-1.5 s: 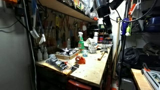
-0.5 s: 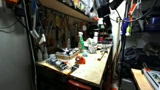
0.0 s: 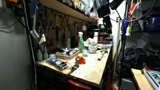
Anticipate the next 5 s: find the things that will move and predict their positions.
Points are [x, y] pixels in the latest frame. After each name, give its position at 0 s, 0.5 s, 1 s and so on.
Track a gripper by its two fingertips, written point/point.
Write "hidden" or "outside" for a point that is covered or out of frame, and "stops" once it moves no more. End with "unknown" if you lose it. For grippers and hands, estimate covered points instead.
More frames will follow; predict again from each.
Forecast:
gripper: [108, 33]/[110, 34] [107, 33]/[108, 34] [91, 38]/[87, 39] [93, 41]/[89, 43] [99, 42]/[94, 45] [96, 45]/[89, 46] [94, 48]/[87, 48] [93, 52]/[89, 52] [92, 52]/[88, 53] [91, 49]/[84, 50] [92, 47]/[84, 47]

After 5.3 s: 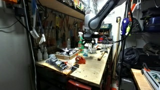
small blue and clear plastic bag: [85, 53] [85, 53] [86, 54] [86, 53] [84, 51] [79, 49] [71, 47] [69, 49] [68, 51] stops
gripper: [92, 48]/[84, 48] [93, 51]/[87, 52] [89, 53]/[88, 54] [90, 52]/[89, 52] [90, 51]/[89, 51] [83, 50]/[82, 50] [75, 49]/[73, 48] [73, 51]/[72, 50] [71, 53]/[70, 52] stops

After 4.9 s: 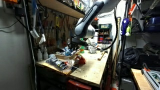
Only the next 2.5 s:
gripper: [71, 52]/[70, 52] [71, 54]/[70, 54] [73, 55]/[70, 54] [75, 51]/[67, 50] [87, 45]/[79, 44] [97, 38]/[92, 36]

